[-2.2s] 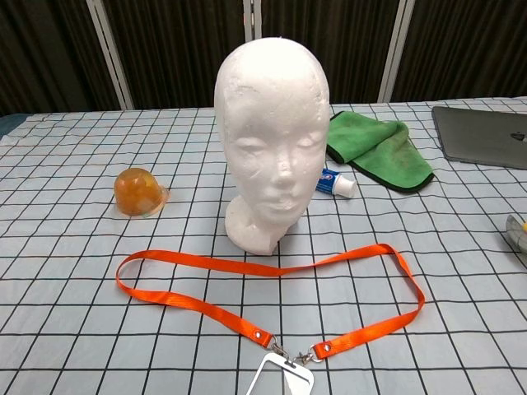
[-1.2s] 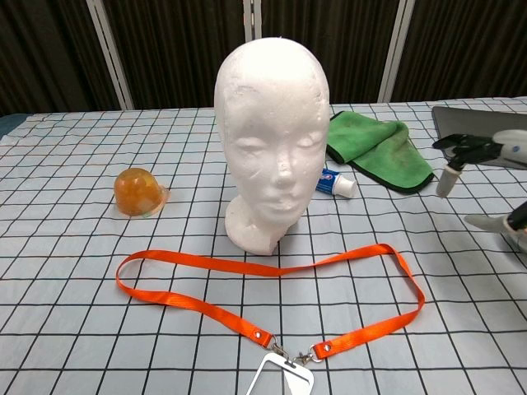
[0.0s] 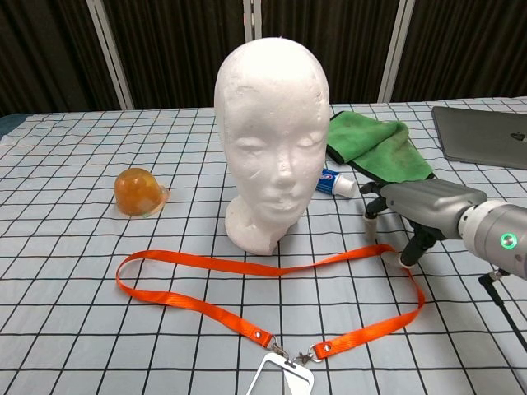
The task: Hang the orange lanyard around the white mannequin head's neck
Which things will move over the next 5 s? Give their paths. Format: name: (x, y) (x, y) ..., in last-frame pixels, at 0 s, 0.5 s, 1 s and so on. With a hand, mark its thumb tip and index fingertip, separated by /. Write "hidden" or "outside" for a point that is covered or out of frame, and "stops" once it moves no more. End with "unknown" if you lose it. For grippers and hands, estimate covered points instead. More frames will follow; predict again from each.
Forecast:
orange lanyard with badge holder: (276, 308) (278, 309) (279, 309) (283, 309) (287, 310) (286, 311) (286, 312) (288, 313) (293, 313) (300, 306) (298, 241)
left robot hand: outside outside outside outside (139, 224)/(156, 202) (169, 250)/(180, 238) (173, 260)/(179, 254) (172, 259)/(177, 255) (172, 253)/(177, 249) (174, 233)/(179, 230) (168, 153)/(174, 149)
right robot hand: (383, 255)/(371, 242) (384, 256)/(377, 247) (387, 258)/(384, 250) (401, 250)/(400, 245) (409, 253)/(407, 248) (404, 256)/(402, 250) (400, 257)/(398, 252) (403, 262)/(401, 257) (415, 266)/(412, 261) (439, 253)/(434, 250) (428, 137)/(425, 131)

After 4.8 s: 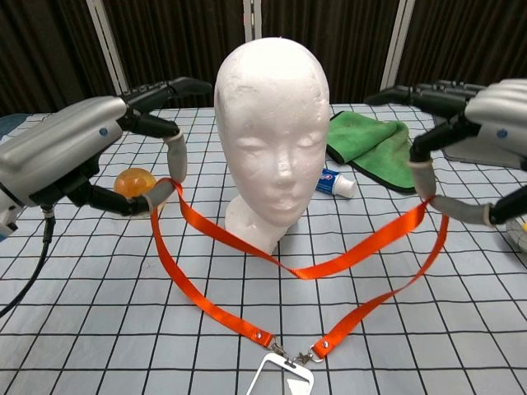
orange lanyard with badge holder: (297, 279) (299, 185) (296, 132) (293, 125) (275, 122) (284, 197) (282, 208) stops
left robot hand: (172, 184)/(178, 180) (163, 107)/(167, 102) (141, 91)/(144, 85) (159, 60)/(162, 54) (147, 65)/(147, 57) (161, 98)/(146, 30) (120, 86)/(105, 7) outside outside outside outside
right robot hand: (431, 201)/(427, 197) (423, 42)/(422, 31) (431, 2)/(428, 0) outside outside (361, 27)/(372, 0) outside outside (525, 193)/(494, 163) (453, 218)/(389, 203) (403, 240)/(344, 234)

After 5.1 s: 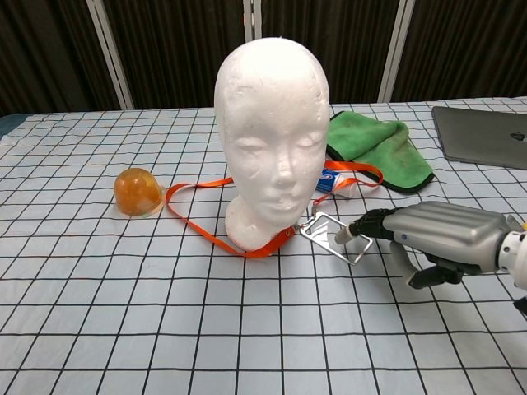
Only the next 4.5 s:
orange lanyard with badge holder: (282, 211) (282, 211) (290, 224) (301, 244) (305, 253) (305, 253) (304, 256) (301, 263) stops
right robot hand: (394, 244)/(338, 239) (403, 256)/(351, 260) (429, 297)/(371, 305) (463, 351)/(398, 363) (461, 309)/(387, 325) (437, 302)/(377, 317) (448, 348)/(384, 362) (471, 372)/(395, 378) (499, 303)/(403, 311) outside

